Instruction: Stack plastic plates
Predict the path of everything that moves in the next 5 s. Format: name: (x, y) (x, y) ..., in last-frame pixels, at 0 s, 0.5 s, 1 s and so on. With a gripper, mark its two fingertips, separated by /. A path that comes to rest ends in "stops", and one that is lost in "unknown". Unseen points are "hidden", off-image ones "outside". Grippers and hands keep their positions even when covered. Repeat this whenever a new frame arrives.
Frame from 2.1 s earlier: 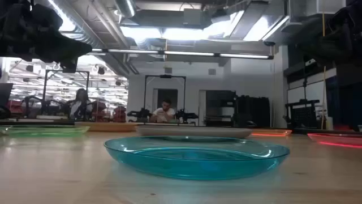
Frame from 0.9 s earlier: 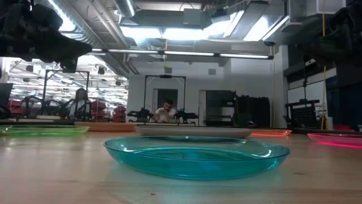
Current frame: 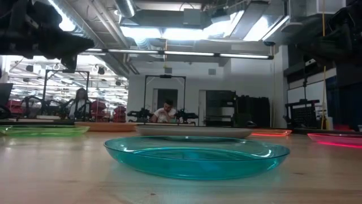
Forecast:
robot's left gripper: (93, 43)/(93, 43) (94, 16)/(94, 16) (103, 19)/(103, 19) (120, 19)/(120, 18) (170, 2)/(170, 2) outside (277, 21)/(289, 4) (332, 50)/(360, 27) (360, 102)/outside outside outside
robot's right gripper: (301, 47)/(301, 47) (294, 36)/(293, 37) (290, 45)/(289, 45) (283, 47)/(283, 47) (271, 38)/(271, 38) (268, 31)/(268, 31) (267, 17)/(267, 17) (269, 22)/(268, 22) (274, 37)/(274, 37) (275, 39)/(275, 39) (276, 40)/(276, 40)

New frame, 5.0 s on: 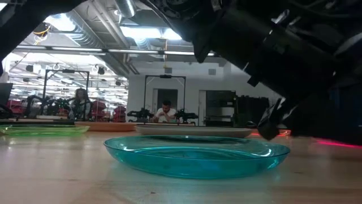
opaque green plate: hidden hidden (359, 138) (357, 123) (341, 57) (298, 29) (243, 46) (211, 67) (208, 80) (203, 97) (198, 103)
robot's left gripper: outside outside outside outside outside (297, 6)/(297, 6) (218, 42)/(218, 42) (189, 59)/(189, 59) (187, 63)/(187, 62) (181, 80)/(181, 80) (174, 88)/(174, 88)
robot's right gripper: (276, 40)/(276, 40) (277, 42)/(277, 42) (277, 42)/(277, 42) (278, 40)/(278, 40) (293, 3)/(293, 3) (295, 6)/(295, 6) (290, 8)/(290, 8) (270, 22)/(270, 22) (261, 7)/(261, 8) outside (236, 15)/(236, 15)

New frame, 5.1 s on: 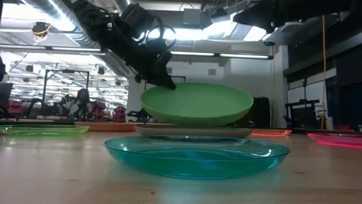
opaque green plate: (197, 104) (193, 108) (191, 114) (192, 117) (193, 119) (193, 122) stops
robot's left gripper: (174, 88)/(175, 88) (168, 95)/(169, 95) (170, 95)/(171, 95) (169, 95)/(171, 95) (161, 64)/(163, 63) (158, 53)/(160, 51) (134, 67)/(131, 62) (57, 62)/(44, 53) outside outside outside

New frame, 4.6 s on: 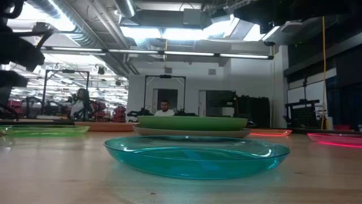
dark teal plate: hidden hidden hidden (44, 89) (142, 55) (181, 79) (191, 100) hidden hidden hidden hidden
robot's left gripper: outside outside outside (26, 91)/(25, 90) (128, 61)/(129, 60) (158, 75)/(158, 75) (166, 97)/(167, 97) (165, 99)/(167, 99) (159, 89)/(162, 88) (125, 97)/(126, 99) (117, 112)/(118, 113)

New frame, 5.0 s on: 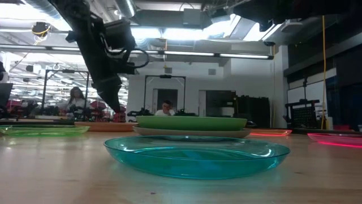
terracotta plate: (107, 127) (107, 127) (108, 127) (109, 126) (119, 118) (143, 98) (165, 85) (181, 90) (187, 101) (188, 108) hidden
robot's left gripper: (117, 112)/(118, 113) (115, 121)/(116, 122) (110, 130)/(111, 131) (111, 129)/(111, 129) (123, 119)/(123, 119) (149, 94)/(150, 94) (167, 72)/(167, 72) (184, 79)/(184, 79) (189, 104)/(189, 103) stops

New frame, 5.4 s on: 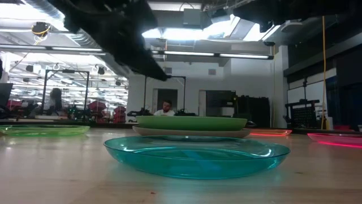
transparent lime green plate: (44, 131) (44, 131) (44, 131) (44, 131) (56, 130) (84, 114) (121, 91) (151, 93) (175, 99) (176, 105) hidden
robot's left gripper: (167, 79)/(165, 77) (108, 99)/(102, 98) (73, 114)/(67, 116) (60, 130)/(54, 133) (56, 135)/(53, 137) (65, 125)/(65, 126) (115, 80)/(115, 80) (149, 64)/(149, 64) (167, 90)/(167, 90) (171, 97)/(171, 97) (171, 83)/(172, 83)
robot's right gripper: (235, 11)/(235, 11) (235, 12)/(235, 12) (235, 12)/(235, 12) (235, 12)/(235, 12) (235, 12)/(235, 12) (235, 12)/(235, 12) (235, 12)/(235, 12) (235, 12)/(235, 12) (235, 12)/(235, 12) (235, 7)/(235, 7) (235, 29)/(235, 29)

